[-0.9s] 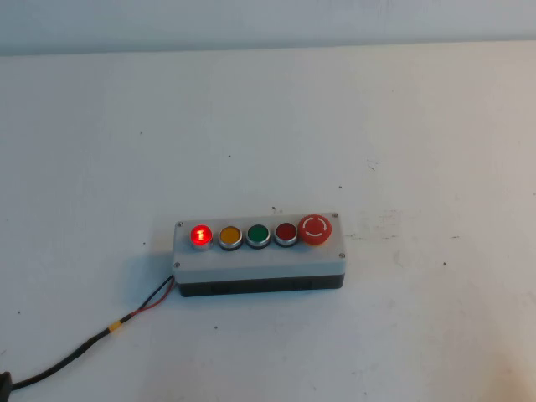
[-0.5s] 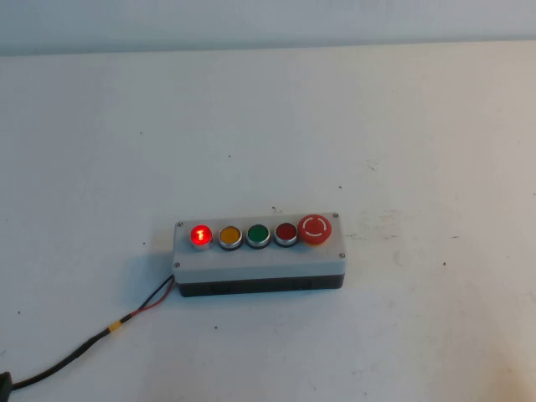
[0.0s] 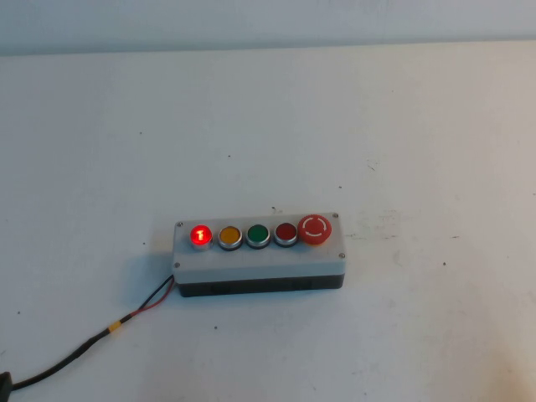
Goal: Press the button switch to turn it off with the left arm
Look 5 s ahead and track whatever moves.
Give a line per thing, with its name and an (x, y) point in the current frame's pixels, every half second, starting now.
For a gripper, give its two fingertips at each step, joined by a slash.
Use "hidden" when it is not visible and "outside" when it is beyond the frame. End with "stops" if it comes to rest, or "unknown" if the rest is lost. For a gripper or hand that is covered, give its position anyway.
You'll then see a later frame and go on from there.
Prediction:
robot's left gripper: (2, 385)/(2, 385) (8, 357)/(8, 357) (6, 332)/(6, 332) (62, 252)/(62, 252) (186, 210)/(186, 210) (198, 229)/(198, 229) (198, 233)/(198, 233) (199, 231)/(199, 231) (200, 237)/(200, 237) (197, 211)/(197, 211) (96, 135)/(96, 135)

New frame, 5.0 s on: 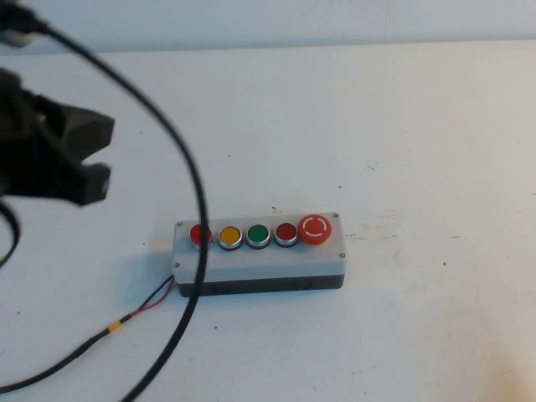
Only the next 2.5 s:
robot's left gripper: (96, 135)/(96, 135) (26, 283)/(26, 283) (41, 314)/(41, 314) (14, 357)/(14, 357) (28, 387)/(28, 387) (28, 387)/(28, 387)

